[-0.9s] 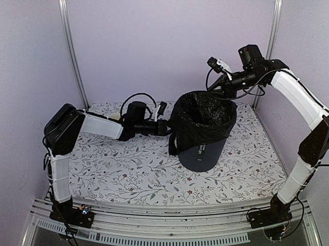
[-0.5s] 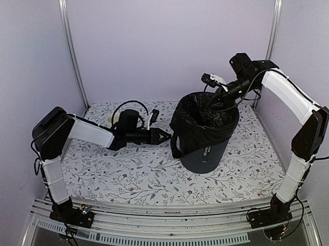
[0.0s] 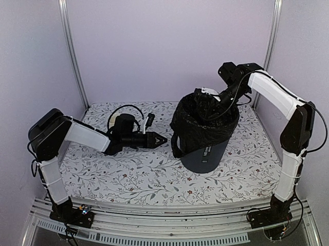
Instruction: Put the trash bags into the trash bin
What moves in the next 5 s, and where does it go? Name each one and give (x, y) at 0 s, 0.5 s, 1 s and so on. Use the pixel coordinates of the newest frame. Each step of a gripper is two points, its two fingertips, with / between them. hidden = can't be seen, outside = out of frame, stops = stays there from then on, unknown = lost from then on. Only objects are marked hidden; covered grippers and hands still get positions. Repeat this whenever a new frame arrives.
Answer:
robot's left gripper: (162, 140)/(166, 140) (160, 141)/(164, 141) (159, 144)/(163, 143) (159, 144)/(162, 144) (158, 143)/(162, 142) (158, 142)/(161, 141) (156, 141)/(159, 140) (154, 140)/(158, 139) (154, 141)/(157, 140) (154, 140)/(157, 140) (145, 129)/(149, 129)
robot's right gripper: (206, 119)/(206, 119) (203, 132)/(203, 131) (202, 144)/(202, 143) (199, 153)/(199, 152) (198, 157)/(198, 157) (197, 160)/(198, 159) (196, 149)/(197, 149) (196, 143)/(196, 142) (194, 131)/(194, 131) (195, 115)/(195, 115) (209, 89)/(209, 89)

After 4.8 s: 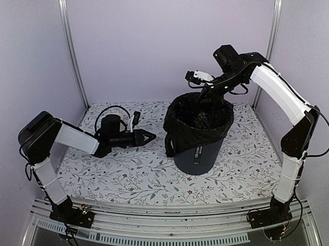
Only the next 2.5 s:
robot's left gripper: (152, 137)/(155, 136) (133, 112)/(140, 112) (108, 107)/(123, 106) (93, 76)/(110, 76) (84, 74)/(103, 74) (84, 74)/(103, 74)
robot's right gripper: (198, 103)/(198, 103) (232, 84)/(236, 81) (243, 100)/(256, 98) (261, 58)/(277, 61) (259, 64)/(274, 67) (258, 66)/(273, 68)

